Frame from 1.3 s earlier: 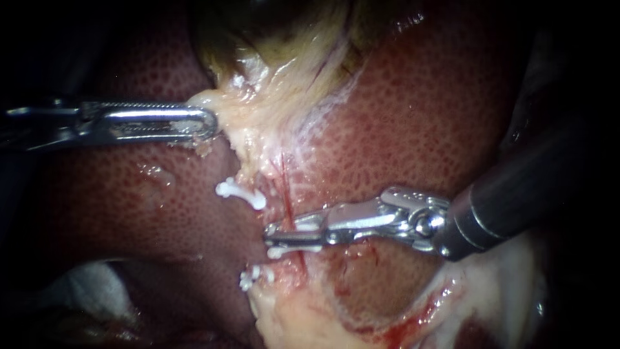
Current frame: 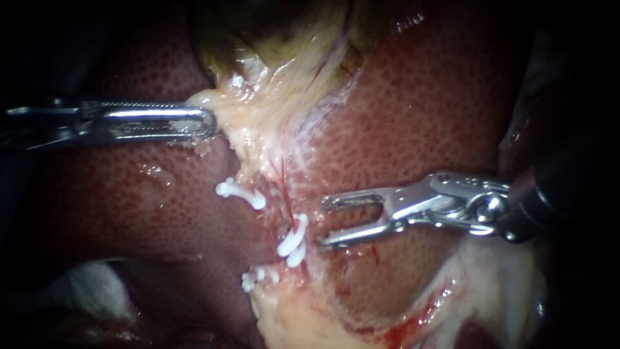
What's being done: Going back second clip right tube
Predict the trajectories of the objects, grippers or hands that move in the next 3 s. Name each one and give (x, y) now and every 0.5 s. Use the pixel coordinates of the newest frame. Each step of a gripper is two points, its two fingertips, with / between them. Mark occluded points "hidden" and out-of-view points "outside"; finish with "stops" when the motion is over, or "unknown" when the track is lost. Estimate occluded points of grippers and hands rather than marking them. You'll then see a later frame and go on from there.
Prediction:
white surgical clip: (294, 236) (294, 236) (289, 233) (290, 248) (293, 235) stops
white surgical clip: (295, 247) (294, 246) (290, 245) (290, 262) (294, 250) stops
right gripper: (323, 202)/(319, 243) (305, 213)/(297, 257) (288, 220)/(276, 267) (276, 240)/(270, 286) (292, 218)/(287, 260) (330, 195)/(332, 239) (362, 176)/(366, 228)

